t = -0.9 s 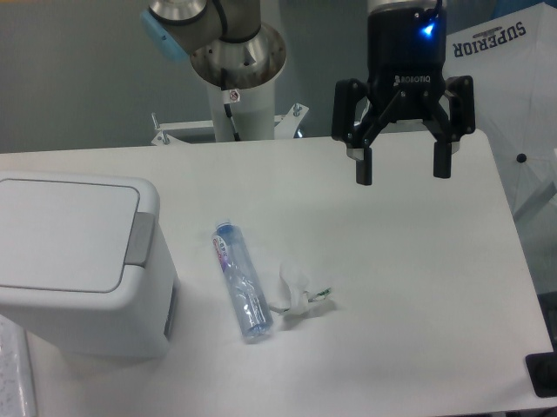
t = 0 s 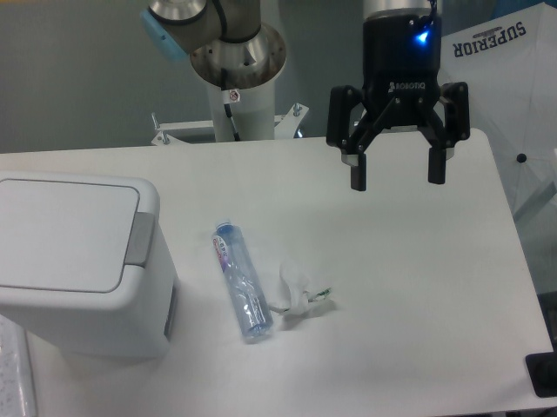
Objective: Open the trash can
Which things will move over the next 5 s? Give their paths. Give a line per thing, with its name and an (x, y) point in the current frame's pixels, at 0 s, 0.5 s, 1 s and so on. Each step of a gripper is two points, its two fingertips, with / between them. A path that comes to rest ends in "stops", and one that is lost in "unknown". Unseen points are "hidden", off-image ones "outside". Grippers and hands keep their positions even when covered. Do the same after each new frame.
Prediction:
gripper: (435, 182)/(362, 188) (402, 201)/(329, 204) (353, 220)/(281, 229) (301, 230)/(234, 234) (276, 234)/(210, 241) (253, 239)/(186, 243) (228, 248)/(161, 249) (223, 250)/(156, 251) (223, 252)/(156, 253) (220, 253)/(153, 253) (218, 249)/(150, 249)

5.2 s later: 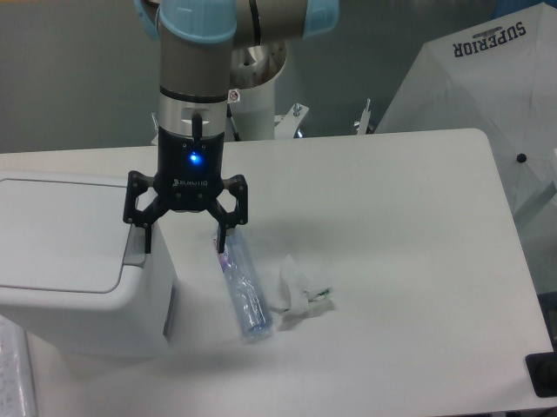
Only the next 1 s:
white trash can lid: (64, 235) (31, 208) hidden

